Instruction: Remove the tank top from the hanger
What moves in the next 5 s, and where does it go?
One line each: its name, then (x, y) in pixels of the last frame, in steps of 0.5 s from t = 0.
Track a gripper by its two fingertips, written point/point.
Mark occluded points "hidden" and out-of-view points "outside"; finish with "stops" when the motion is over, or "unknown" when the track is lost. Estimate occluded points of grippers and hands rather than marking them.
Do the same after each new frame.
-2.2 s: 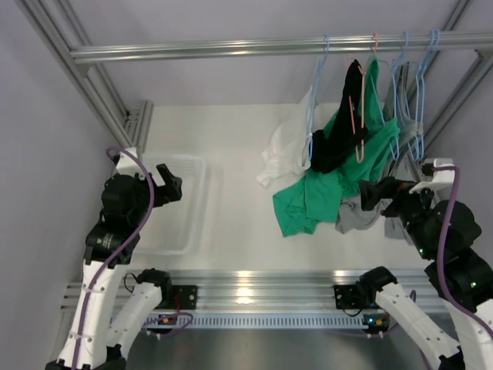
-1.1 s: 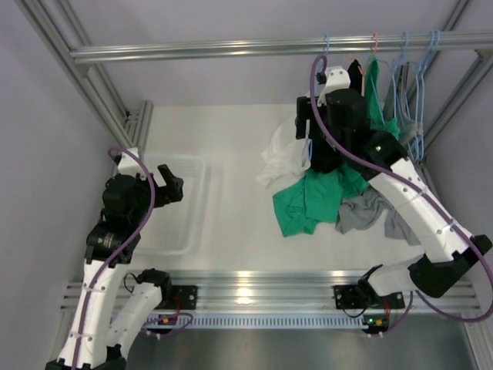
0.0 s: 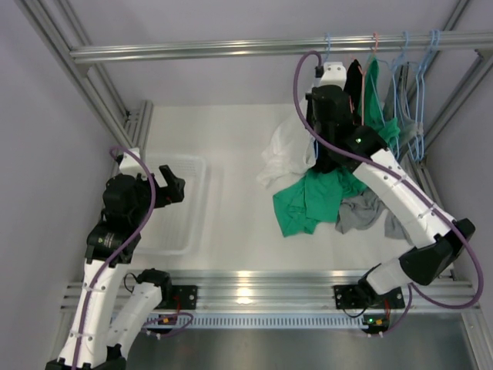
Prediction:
white tank top: (290, 145) (291, 158) (293, 163) (298, 171) (309, 194) (311, 199) (311, 199) (307, 195) (298, 190) (298, 203) (294, 212)
light blue hanger: (318, 100) (322, 98) (318, 97) (320, 112) (329, 145) (335, 156) (336, 157) (333, 162) (326, 171) (326, 161) (300, 122)
robot's left gripper: (155, 185)/(183, 181) (154, 185)/(182, 181) (156, 185)/(183, 181) (171, 183)/(196, 182) (240, 140)/(263, 149) (270, 132)/(283, 142) (283, 135)/(283, 135) (275, 128)/(275, 128) (251, 113)/(251, 113) (256, 130)/(256, 130) (275, 172)/(275, 172)
robot's right gripper: (314, 109)/(315, 108) (323, 101)/(323, 101) (321, 107)/(322, 107) (324, 108)/(325, 107) (345, 158)/(345, 158) (352, 171)/(352, 171) (351, 173)/(352, 173) (350, 174)/(350, 174) (340, 186)/(340, 186) (360, 191)/(361, 191) (299, 140)/(300, 139)

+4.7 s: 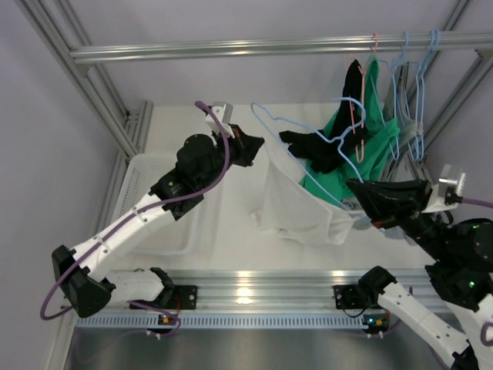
white tank top: (299, 210) (292, 214) (298, 212) (290, 233) (288, 237) (288, 237) (288, 237) (288, 237) (288, 237) (288, 239) (268, 218)
light blue hanger: (324, 154) (288, 105) (311, 60) (333, 50) (322, 92) (310, 129) (312, 109) (308, 100) (300, 99) (299, 98) (293, 98)
robot's left gripper: (263, 139)/(263, 139) (276, 194)/(276, 194) (290, 241)/(290, 241) (272, 246)/(272, 246) (238, 229)/(261, 234) (234, 208)/(261, 214) (224, 210)/(252, 217) (232, 213)/(259, 224) (256, 219)/(279, 236) (277, 229)/(297, 246) (269, 228)/(269, 228)
robot's right gripper: (349, 178)/(349, 178) (286, 134)/(286, 134) (326, 99)/(326, 99) (330, 86)/(331, 86) (324, 112)/(324, 112) (312, 140)/(313, 140) (306, 117)/(307, 117) (302, 99)/(303, 99) (288, 118)/(320, 115) (365, 148)/(396, 144) (361, 165)/(393, 158)

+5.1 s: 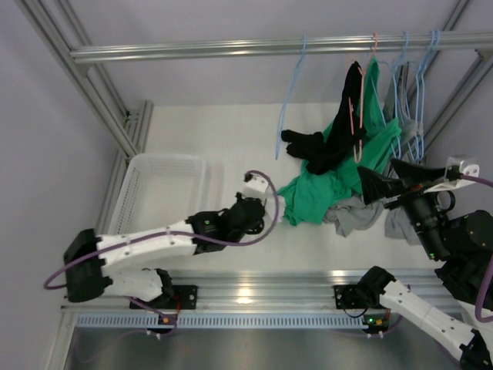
white tank top: (260, 210) (190, 175) (176, 193) (176, 206) stops
light blue hanger: (290, 98) (297, 98) (300, 98) (295, 98) (298, 98) (292, 98) (298, 98) (293, 98) (292, 98) (298, 98) (298, 98)
black tank top: (334, 134) (334, 134) (334, 134) (334, 134) (334, 134) (336, 134) (338, 130) (348, 152) (347, 181) (346, 192) (333, 189)
pink hanger: (358, 100) (358, 100) (357, 100) (357, 100) (357, 100) (361, 98) (367, 92) (380, 127) (378, 170) (374, 184) (377, 180)
robot's left gripper: (260, 209)/(261, 209) (201, 161)/(201, 161) (156, 186)/(163, 181) (156, 189)/(180, 177) (163, 192)/(189, 185) (164, 194)/(190, 188) (166, 194)/(192, 189) (213, 154)/(236, 164) (333, 144)/(355, 175) (342, 143)/(342, 143) (307, 120)/(307, 120)
robot's right gripper: (361, 165)/(392, 158) (357, 164)/(388, 157) (342, 135)/(378, 130) (348, 102)/(372, 100) (351, 107)/(356, 107) (360, 102)/(361, 102) (366, 88)/(366, 88) (379, 134)/(380, 134) (383, 183)/(383, 183) (376, 196)/(377, 196) (371, 200)/(371, 200)

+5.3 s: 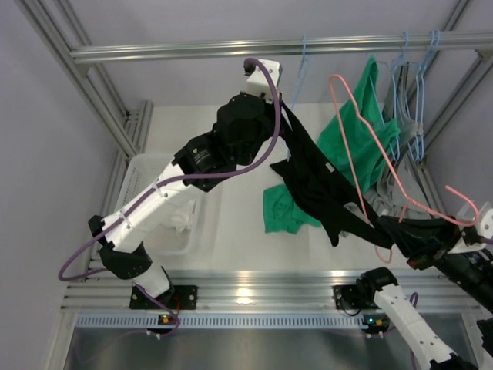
black tank top: (322, 185) (307, 208) (297, 225) (293, 230) stops
pink hanger: (381, 176) (369, 133) (383, 127) (373, 148) (358, 130) (348, 102) (328, 97) (316, 99) stops
robot's left gripper: (278, 104)/(278, 104) (319, 201)/(319, 201) (262, 225)/(262, 225) (222, 209)/(249, 220) (213, 206)/(241, 215) (211, 207)/(239, 216) (212, 208)/(240, 218) (213, 210)/(240, 219) (246, 217)/(270, 232) (294, 211)/(317, 225) (303, 223)/(303, 224)
robot's right gripper: (381, 217)/(382, 216) (357, 184)/(358, 183) (397, 151)/(398, 151) (362, 180)/(362, 180) (350, 133)/(350, 133) (347, 99)/(347, 99) (320, 101)/(320, 101) (313, 107)/(314, 107) (319, 123)/(349, 123) (378, 154)/(412, 154) (369, 164)/(403, 160)

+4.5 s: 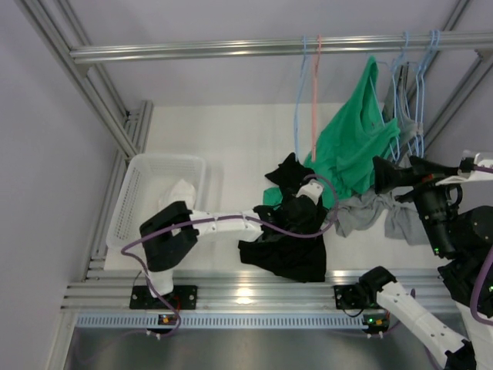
black tank top: (293, 230) (292, 230) (271, 214) (205, 170) (170, 173) (157, 189) (160, 203) (163, 207) stops
robot's left gripper: (295, 212)/(317, 225) (303, 223)/(303, 223) (281, 186)/(282, 186) (199, 136)/(199, 136) (141, 120)/(141, 120) (118, 162)/(119, 161) (150, 187)/(151, 187) (161, 207)/(175, 195) (130, 165)/(157, 153) (150, 184)/(178, 178) (154, 184)/(182, 179)
robot's right gripper: (377, 155)/(411, 155) (368, 164)/(403, 160) (370, 163)/(405, 161) (378, 158)/(414, 157) (378, 152)/(415, 150) (362, 148)/(398, 145) (353, 142)/(389, 138) (336, 125)/(370, 121) (376, 94)/(412, 94) (380, 101)/(393, 101) (385, 100)/(386, 100)

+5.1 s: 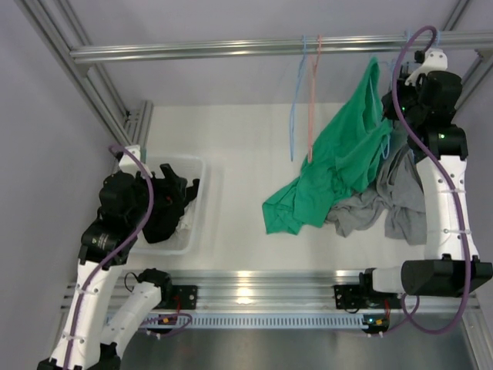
green tank top: (336, 162) (334, 160) (338, 169) (351, 194) (351, 220) (348, 216) (317, 199) (306, 232) (285, 247) (280, 247) (279, 247)
light blue hanger: (387, 98) (387, 89) (390, 114) (412, 168) (414, 192) (397, 194) (373, 197) (391, 191) (410, 75) (374, 151) (363, 121)
robot's left gripper: (157, 184)/(185, 180) (167, 186)/(194, 184) (210, 173)/(233, 179) (305, 148)/(329, 174) (355, 142)/(371, 164) (352, 137)/(352, 137) (265, 85)/(265, 85) (258, 160)/(258, 160) (233, 202)/(233, 202) (204, 194)/(204, 194) (204, 199)/(204, 199)
robot's right gripper: (384, 98)/(384, 98) (387, 84)/(387, 84) (392, 110)/(392, 110) (414, 179)/(415, 179) (417, 208)/(417, 208) (402, 205)/(403, 205) (384, 235)/(385, 235) (393, 224)/(393, 223) (404, 125)/(404, 124) (371, 162)/(371, 162) (362, 119)/(362, 119)

